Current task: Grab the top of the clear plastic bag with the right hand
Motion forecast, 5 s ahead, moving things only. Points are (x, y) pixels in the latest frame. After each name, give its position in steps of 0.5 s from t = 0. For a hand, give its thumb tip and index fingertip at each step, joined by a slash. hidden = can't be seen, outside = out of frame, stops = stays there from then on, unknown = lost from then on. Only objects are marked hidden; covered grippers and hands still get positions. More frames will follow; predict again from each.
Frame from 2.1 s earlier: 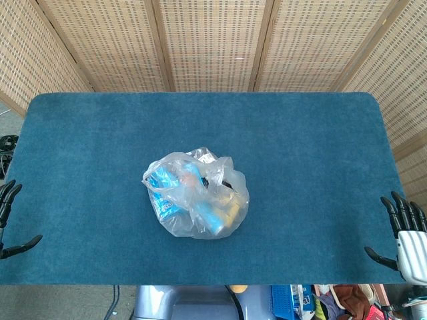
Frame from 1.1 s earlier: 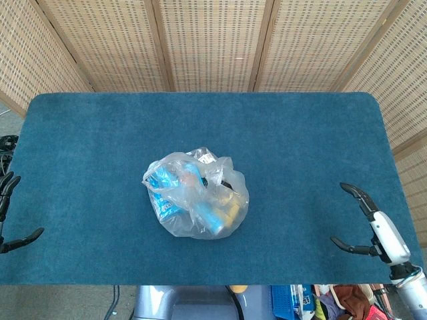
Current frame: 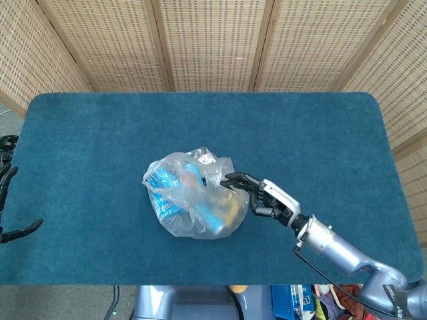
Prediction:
left robot hand: (43, 219)/(18, 167) (43, 219)/(17, 167) (43, 218)/(17, 166) (43, 217)/(17, 165) (42, 217)/(17, 165) (42, 216)/(17, 164) (44, 211)/(20, 160) (53, 199)/(37, 149) (84, 185)/(86, 143) (125, 183)/(133, 146) (149, 184)/(159, 149)
right robot hand: (253, 194)/(225, 176) (216, 199)/(197, 175) (189, 204)/(175, 173) (174, 209)/(163, 179) (170, 194)/(161, 165) (169, 193)/(158, 163) (171, 198)/(160, 169) (189, 187)/(179, 159) (200, 180)/(189, 153) (204, 176)/(194, 149) (206, 174)/(197, 148)

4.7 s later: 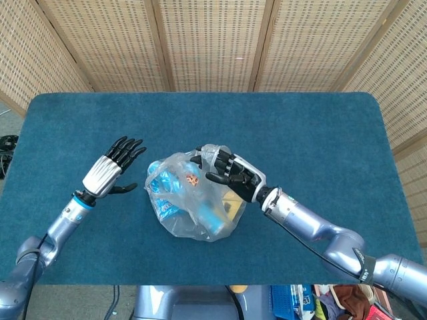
left robot hand: (137, 184)/(146, 148) (157, 183)/(167, 150) (165, 180)/(173, 148) (173, 177)/(178, 146) (179, 176)/(180, 147) (184, 178)/(187, 162) (176, 168)/(179, 159) (163, 156)/(167, 148) (161, 149)/(164, 138) (164, 144)/(168, 132) (174, 144)/(179, 130)
right robot hand: (206, 175)/(195, 149) (207, 174)/(197, 148) (206, 175)/(196, 149) (205, 176)/(195, 150) (205, 177)/(194, 150) (206, 177)/(194, 151) (206, 177)/(195, 150) (204, 179)/(193, 153) (196, 187)/(185, 160) (188, 191)/(176, 164) (181, 188)/(170, 162)

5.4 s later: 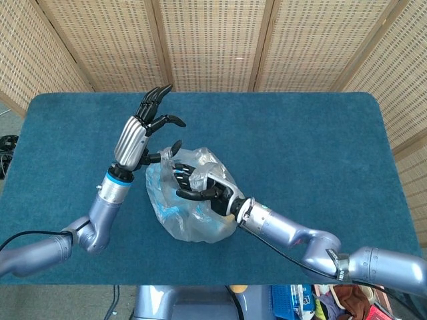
left robot hand: (181, 140)/(185, 126) (187, 143)/(193, 129) (194, 143)/(200, 128) (199, 145)/(205, 130) (202, 146)/(208, 129) (203, 146)/(210, 119) (204, 146)/(208, 106) (202, 148)/(197, 92) (197, 155)/(197, 95) (185, 159)/(189, 99) (165, 160)/(173, 101)
right robot hand: (176, 192)/(169, 166) (177, 186)/(167, 161) (170, 188)/(158, 163) (165, 185)/(155, 165) (163, 187)/(155, 167) (163, 190)/(155, 168) (165, 191)/(156, 169) (169, 189)/(158, 168) (171, 188)/(159, 167) (172, 186)/(160, 167) (175, 184)/(163, 164)

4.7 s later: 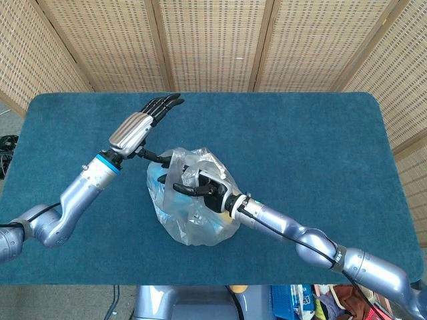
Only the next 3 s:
clear plastic bag with groceries: (193, 197) (193, 197) (192, 196) (191, 194) (191, 188) (190, 184) (181, 182)
left robot hand: (179, 160)/(184, 100) (155, 160)/(165, 101) (125, 152)/(129, 92) (95, 149)/(90, 87) (60, 156)/(45, 93) (27, 183)/(7, 121) (27, 201)/(0, 144)
right robot hand: (173, 185)/(161, 166) (176, 183)/(165, 163) (172, 178)/(159, 158) (167, 171)/(155, 150) (166, 158)/(154, 140) (163, 146)/(160, 140) (153, 134)/(152, 131)

